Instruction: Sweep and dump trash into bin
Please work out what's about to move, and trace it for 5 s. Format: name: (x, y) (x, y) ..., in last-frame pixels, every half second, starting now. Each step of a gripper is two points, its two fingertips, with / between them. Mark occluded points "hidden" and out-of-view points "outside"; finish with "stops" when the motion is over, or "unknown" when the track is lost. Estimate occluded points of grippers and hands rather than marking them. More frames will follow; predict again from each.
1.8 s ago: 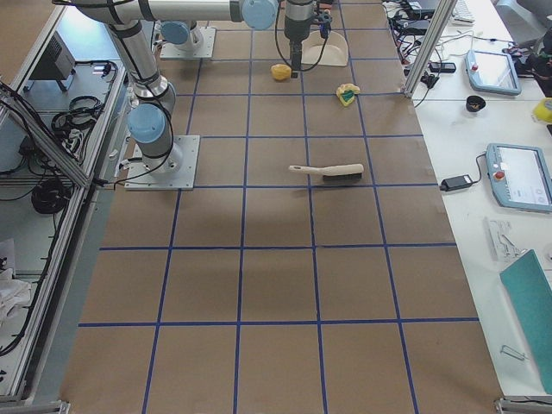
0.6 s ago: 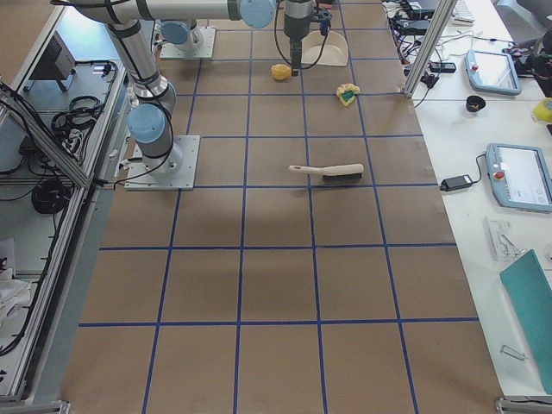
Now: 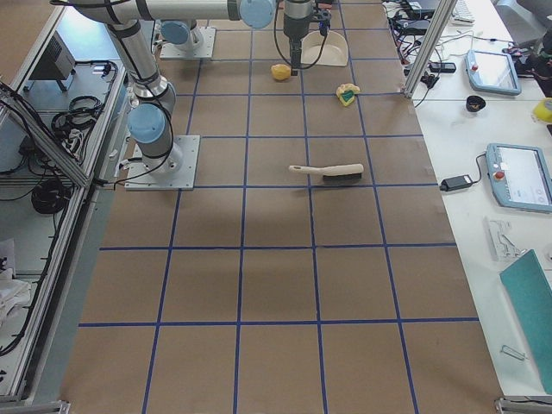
robot's left gripper: outside outside outside outside outside outside (322, 3)/(340, 4) (324, 13)/(342, 14) (318, 20)/(336, 22) (316, 21)/(332, 24) (319, 25)/(330, 26)
robot's right gripper: (293, 58)/(294, 75) (293, 59)/(294, 76) (296, 67)/(299, 84) (297, 103)/(299, 120) (291, 128)/(295, 146) (296, 143)/(300, 161) (297, 158)/(301, 176) (298, 164)/(301, 182) (301, 167)/(304, 185) (303, 165)/(306, 182) (303, 162)/(305, 179)

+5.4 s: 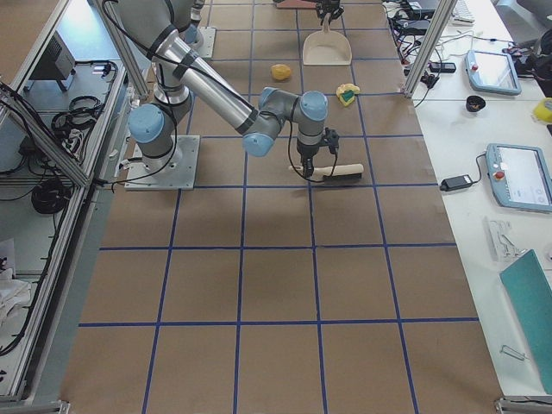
beige hand brush with black bristles: (330, 172) (330, 171) (331, 170) (334, 161) (337, 146) (338, 129) (335, 112) (333, 95) (332, 84) (331, 74) (330, 75)
beige dustpan: (327, 46) (332, 46) (339, 51) (345, 58) (347, 63) stops
curved bread piece: (348, 89) (348, 89) (348, 89) (348, 89) (348, 89) (348, 88) (348, 88) (349, 87) (350, 78) (352, 70) (352, 68)
yellow and green sponge piece: (347, 97) (347, 97) (347, 97) (347, 97) (347, 97) (346, 96) (345, 93) (343, 90) (343, 82) (343, 75) (343, 74)
robot's left gripper: (323, 25)/(329, 25) (326, 23)/(332, 23) (332, 29)/(338, 29) (337, 37)/(343, 36) (336, 44)/(342, 44) stops
robot's right gripper: (304, 166)/(305, 177) (303, 170)/(304, 176) (303, 171)/(304, 176) (307, 161)/(308, 167) (312, 138)/(313, 143) (309, 113)/(309, 118) (309, 96)/(309, 101) (307, 90)/(306, 94) (302, 79)/(302, 83) (305, 67)/(304, 71) (303, 65)/(303, 69)

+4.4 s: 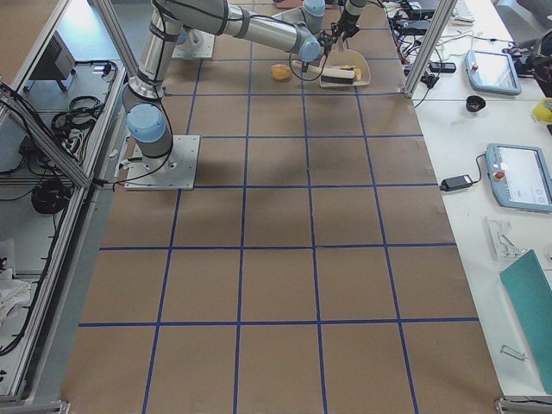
beige hand brush with black bristles: (331, 74) (330, 75) (330, 76) (330, 76) (330, 76) (328, 78) (324, 82) (320, 84) (318, 81) (316, 78) (309, 76)
beige dustpan: (345, 66) (344, 64) (343, 62) (342, 59) (340, 56) (339, 54) (338, 54) (337, 53) (335, 53) (334, 53) (330, 51)
curved bread piece: (352, 71) (352, 68) (352, 66) (351, 63) (349, 60) (348, 58) (347, 57) (346, 57) (344, 57) (343, 58) (339, 56)
yellow and green sponge piece: (343, 75) (343, 74) (342, 73) (338, 76) (332, 80) (329, 81) (328, 78) (329, 75) (331, 69) (333, 63) (331, 57)
robot's left gripper: (335, 43)/(341, 43) (336, 43)/(343, 44) (338, 44)/(345, 45) (336, 33)/(343, 34) (335, 33)/(341, 34) (332, 36)/(338, 36) (331, 31)/(337, 32) (330, 32)/(336, 32) (329, 37)/(335, 37) (328, 38)/(334, 39) (329, 30)/(335, 31)
robot's right gripper: (305, 68)/(304, 72) (304, 64)/(303, 68) (303, 73)/(303, 77) (305, 75)/(305, 78) (305, 73)/(305, 76) (304, 70)/(304, 73) (297, 77)/(297, 80) (291, 71)/(290, 75) (291, 62)/(290, 66) (293, 65)/(292, 69) (287, 68)/(286, 72)

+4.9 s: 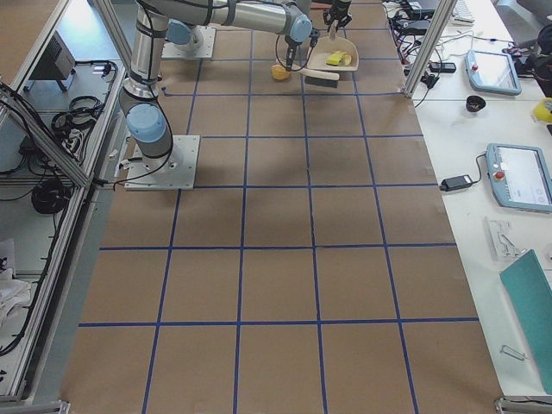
beige hand brush with black bristles: (314, 76) (296, 77) (278, 77) (269, 76) (263, 75) (266, 71) (268, 68) (268, 66) (267, 66) (270, 68) (281, 72)
beige dustpan: (333, 53) (321, 46) (310, 40) (296, 44) (284, 49) (285, 53) (285, 56) (286, 55) (288, 51) (292, 39) (298, 14)
orange-yellow potato-like lump: (281, 72) (281, 72) (281, 72) (281, 72) (281, 71) (281, 68) (281, 64) (282, 60) (282, 56) (285, 44) (290, 18)
curved bread piece: (342, 58) (331, 52) (320, 45) (307, 49) (295, 55) (295, 57) (295, 59) (296, 58) (297, 55) (301, 43) (307, 17)
yellow and green sponge piece: (335, 59) (323, 52) (312, 45) (299, 49) (287, 55) (288, 57) (288, 58) (289, 57) (291, 54) (294, 42) (300, 17)
robot's left gripper: (329, 33)/(335, 34) (324, 19)/(330, 20) (306, 17)/(312, 19) (288, 26)/(294, 27) (277, 29)/(284, 29) (278, 33)/(285, 33) (280, 34)/(286, 34) (285, 38)/(292, 39) (287, 39)/(293, 39) (293, 22)/(299, 23) outside
robot's right gripper: (290, 68)/(289, 71) (272, 71)/(271, 74) (251, 69)/(250, 72) (236, 67)/(235, 71) (238, 66)/(237, 70) (242, 59)/(240, 62) (244, 54)/(243, 57) (242, 59)/(241, 62) (238, 61)/(237, 63) (240, 63)/(240, 65) (254, 66)/(254, 69)

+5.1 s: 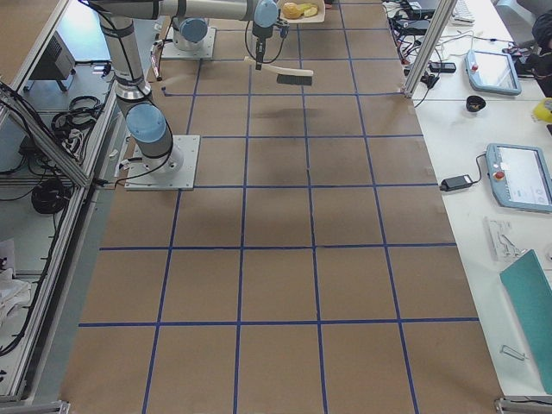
beige hand brush with black bristles: (285, 73) (302, 93) (320, 113) (328, 131) (333, 149) (338, 167) (340, 172) stops
robot's right gripper: (258, 67)/(258, 70) (277, 78)/(276, 82) (292, 105)/(292, 110) (305, 131)/(305, 136) (318, 153)/(319, 159) (315, 167)/(316, 172) (311, 169)/(311, 175) (311, 169)/(311, 175) (314, 165)/(314, 178) (317, 160)/(317, 179) (318, 152)/(318, 170)

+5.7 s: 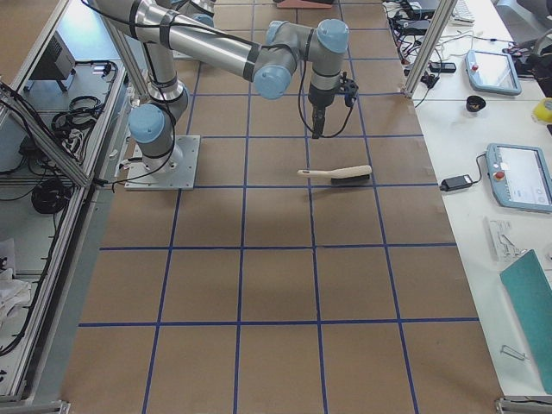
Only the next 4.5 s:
beige dustpan: hidden hidden hidden hidden hidden (338, 22) (337, 36) (333, 42) (329, 46) (326, 47)
robot's left gripper: outside outside outside outside outside (331, 2)/(337, 3) (331, 15)/(337, 16) (328, 24)/(334, 26) (325, 24)/(331, 25) (323, 25)/(329, 26)
robot's right gripper: (315, 114)/(315, 133) (307, 83)/(307, 101) (303, 76)/(303, 95) (300, 73)/(300, 90) (296, 71)/(296, 88) stops

